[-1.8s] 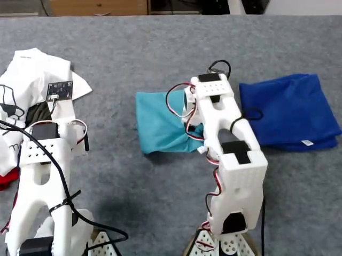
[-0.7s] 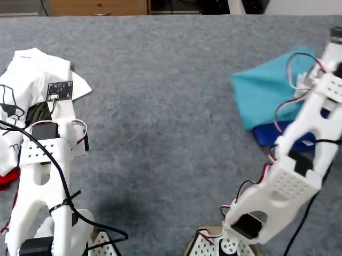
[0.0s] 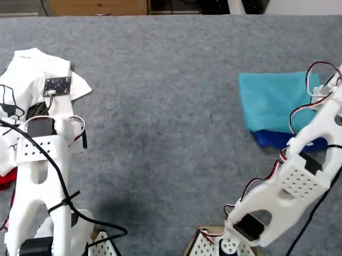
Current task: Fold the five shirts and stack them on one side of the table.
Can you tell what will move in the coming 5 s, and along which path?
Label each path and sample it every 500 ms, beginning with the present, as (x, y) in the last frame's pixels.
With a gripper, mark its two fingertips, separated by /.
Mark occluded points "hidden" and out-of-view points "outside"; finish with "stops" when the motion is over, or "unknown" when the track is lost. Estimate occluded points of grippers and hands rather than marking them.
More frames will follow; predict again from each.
white printed shirt: (28, 99) (28, 99) (29, 98) (30, 96) (42, 102) (98, 137) (131, 158) (131, 158) (128, 155) (109, 132) (94, 96)
left gripper: (72, 140)/(64, 140) (45, 140)/(32, 142) (29, 131)/(16, 135) (32, 114)/(24, 117) (46, 105)/(40, 106) (108, 129)/(94, 124) (101, 146)/(86, 142) (31, 160)/(22, 163) (22, 177)/(15, 180) stops
right gripper: (316, 106)/(324, 109) (327, 103)/(337, 108) (331, 102)/(341, 108) (329, 101)/(340, 106) (325, 97)/(336, 102) (309, 85)/(320, 89) (245, 81)/(258, 81) (147, 103)/(160, 97) (108, 134)/(118, 127) (93, 101)/(98, 97) (92, 64)/(98, 60)

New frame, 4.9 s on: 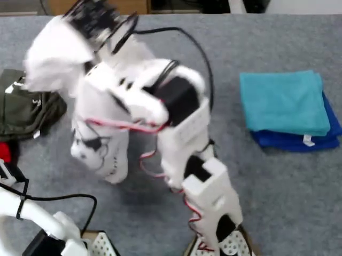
white printed shirt: (87, 96) (124, 95) (91, 112) (103, 132) (116, 149) (119, 155) (119, 157) stops
left gripper: (22, 177)/(15, 180) (22, 177)/(15, 180) (18, 181)/(10, 185) (18, 181)/(10, 185) (12, 184)/(5, 188) (14, 182)/(7, 185) (18, 178)/(11, 181) (21, 175)/(13, 179) stops
right gripper: (87, 66)/(92, 62) (114, 58)/(120, 54) (69, 82)/(74, 78) (89, 112)/(94, 108) (108, 139)/(113, 135) (108, 139)/(116, 133) (104, 132)/(115, 124) (101, 128)/(114, 118) (101, 136)/(115, 126) (101, 140)/(115, 131) (101, 140)/(115, 131)

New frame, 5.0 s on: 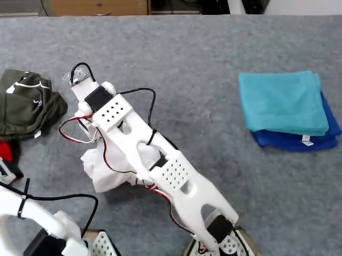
white printed shirt: (120, 159) (120, 159) (125, 132) (147, 103) (168, 98) (170, 91) (172, 84) (165, 84) (173, 102) (174, 135) (163, 128)
left gripper: (21, 175)/(13, 179) (21, 175)/(13, 179) (27, 174)/(18, 177) (60, 160)/(47, 162) (107, 139)/(90, 138) (116, 121)/(105, 120) (126, 103)/(120, 102) (103, 82)/(98, 81) (99, 111)/(94, 109) (108, 150)/(102, 146) (114, 132)/(104, 128)
right gripper: (101, 140)/(115, 131) (105, 139)/(110, 135) (119, 82)/(124, 78) (164, 24)/(170, 22) (212, 23)/(218, 22) (223, 32)/(229, 32) (234, 41)/(240, 42) (242, 41)/(248, 41) (258, 30)/(266, 29) (248, 65)/(256, 63) (217, 72)/(224, 71)

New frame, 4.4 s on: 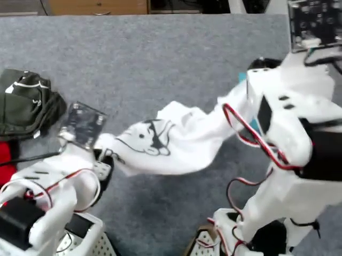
white printed shirt: (176, 136) (165, 129) (155, 124) (155, 124) (155, 124) (155, 124) (156, 124) (158, 119) (161, 113) (165, 97) (170, 133)
left gripper: (107, 153)/(102, 150) (113, 136)/(103, 132) (115, 117)/(100, 113) (107, 130)/(89, 127) (117, 151)/(100, 147) (123, 153)/(109, 149) (120, 150)/(113, 148) (108, 138)/(103, 136) (95, 123)/(90, 122) (73, 87)/(59, 89) (32, 84)/(21, 87)
right gripper: (254, 64)/(262, 62) (223, 71)/(231, 70) (196, 78)/(204, 77) (194, 84)/(208, 82) (194, 86)/(208, 85) (194, 86)/(208, 85) (198, 86)/(205, 85) (203, 74)/(209, 74) (209, 60)/(215, 59) (263, 25)/(270, 25) (324, 123)/(327, 124)

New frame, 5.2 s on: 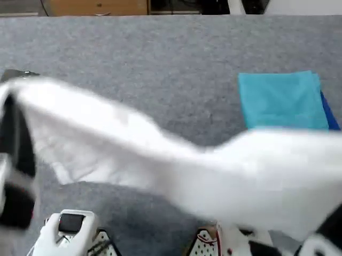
white printed shirt: (172, 163) (180, 140) (157, 96) (155, 107) (153, 117) (153, 123) (153, 125) (153, 127) (153, 128) stops
left gripper: (13, 95)/(7, 98) (59, 106)/(43, 109) (61, 48)/(54, 47) (71, 57)/(65, 56) (81, 65)/(76, 65) (84, 96)/(78, 96) (82, 111)/(77, 111) (83, 124)/(77, 123) (84, 137)/(77, 135) (85, 149)/(76, 148) (85, 131)/(76, 130)
right gripper: (341, 200)/(341, 203) (338, 49)/(341, 50) (233, 15)/(239, 13) (222, 36)/(228, 34) (212, 58)/(217, 55) (206, 89)/(212, 87) (214, 132)/(220, 130) (215, 147)/(222, 144) (216, 161)/(224, 158) (217, 175)/(226, 172) (213, 140)/(222, 137)

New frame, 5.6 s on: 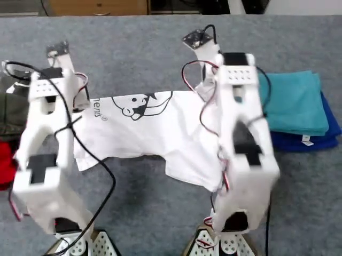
left gripper: (83, 109)/(75, 109) (83, 106)/(77, 106) (83, 100)/(71, 100) (85, 131)/(79, 130) (94, 151)/(88, 150) (91, 154)/(86, 153) (88, 157)/(83, 156) (87, 150)/(82, 149) (85, 149)/(80, 148) (80, 156)/(74, 156) (74, 166)/(69, 167)
right gripper: (208, 98)/(217, 95) (210, 93)/(216, 91) (223, 82)/(235, 81) (255, 95)/(266, 94) (256, 144)/(267, 144) (231, 139)/(240, 138) (223, 132)/(230, 132) (213, 121)/(222, 120) (217, 121)/(226, 120) (220, 126)/(229, 126) (217, 132)/(227, 130)

